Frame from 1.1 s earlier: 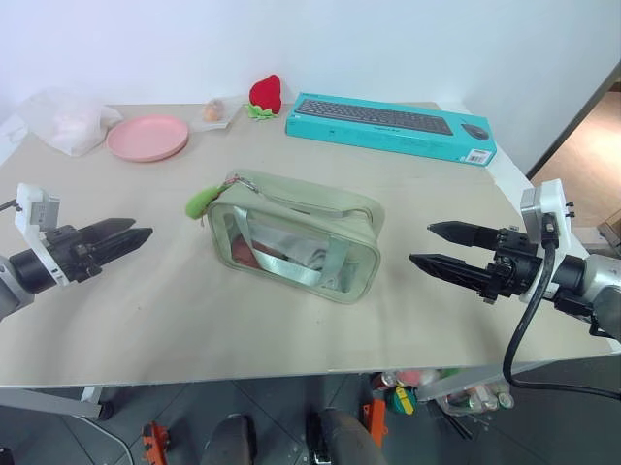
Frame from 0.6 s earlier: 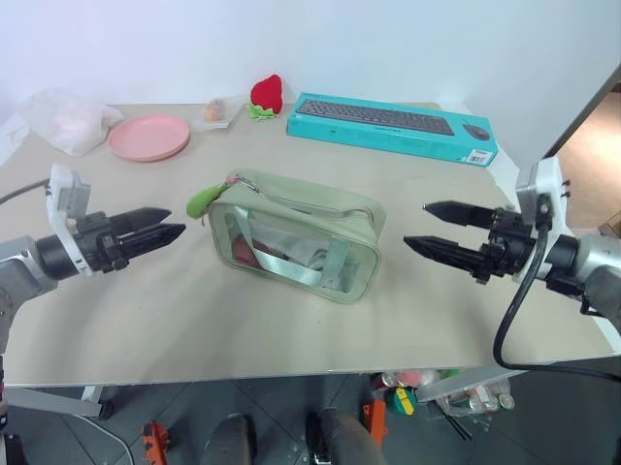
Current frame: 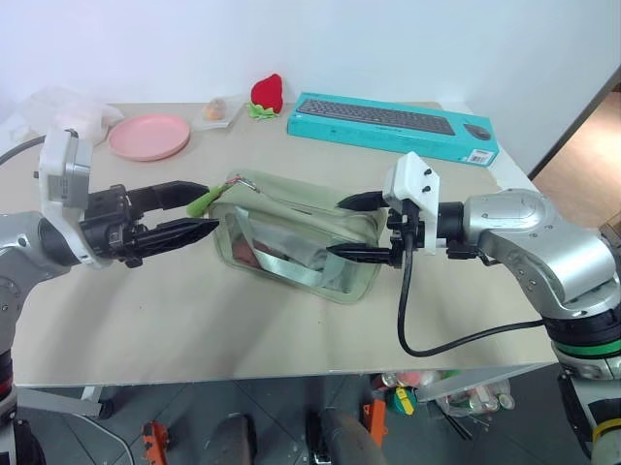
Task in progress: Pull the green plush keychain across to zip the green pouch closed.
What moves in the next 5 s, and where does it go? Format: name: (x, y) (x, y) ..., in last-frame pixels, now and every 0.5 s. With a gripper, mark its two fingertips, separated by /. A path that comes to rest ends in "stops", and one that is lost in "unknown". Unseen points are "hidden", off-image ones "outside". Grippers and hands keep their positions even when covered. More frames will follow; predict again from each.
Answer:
green zip pouch with clear window: (296, 236) (297, 237) (296, 236) (295, 234) (291, 236) (287, 237) (283, 239) stops
green plush ring keychain: (203, 201) (204, 202) (203, 203) (201, 205) (196, 213) (190, 220) (186, 227) (185, 230) (185, 229) (223, 208) (253, 191)
left gripper: (210, 190)/(220, 222) (205, 204)/(217, 232) (200, 207)/(213, 234) (196, 204)/(211, 231) (181, 206)/(195, 229) (167, 204)/(180, 223) (160, 207)/(172, 223) (180, 226)/(190, 244) (184, 232)/(189, 234) (220, 202)/(229, 218) (234, 188)/(246, 212)
right gripper: (337, 204)/(326, 249) (339, 212)/(331, 258) (347, 220)/(340, 252) (353, 235)/(346, 245) (352, 233)/(345, 243) (350, 231)/(343, 241) (349, 229)/(341, 239) (347, 230)/(339, 240) stops

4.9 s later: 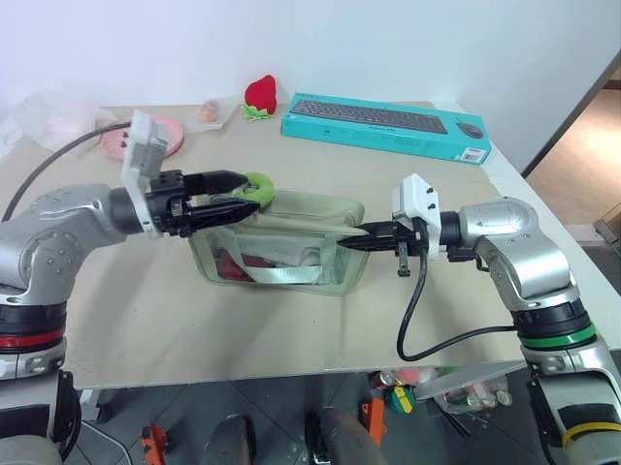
green zip pouch with clear window: (278, 240) (278, 240) (278, 240) (284, 245) (294, 244) (302, 245) (304, 245) stops
green plush ring keychain: (253, 191) (251, 192) (251, 192) (252, 197) (261, 197) (269, 198) (269, 196) (288, 190) (380, 180) (416, 226) (397, 258)
left gripper: (248, 179)/(260, 204) (179, 224)/(192, 244) (200, 227)/(212, 244) (211, 238)/(216, 242) (220, 239)/(225, 242) (226, 242)/(232, 245) (226, 242)/(232, 246) (226, 243)/(231, 246) (228, 245)/(233, 249) (229, 244)/(236, 250) (207, 217)/(221, 228)
right gripper: (345, 232)/(336, 242) (345, 232)/(336, 242) (345, 234)/(337, 245) (361, 220)/(350, 243) (353, 189)/(342, 235) (292, 171)/(288, 225) (277, 187)/(275, 215) (299, 191)/(297, 202) (392, 175)/(387, 186) (427, 216)/(423, 224) (423, 213)/(413, 231)

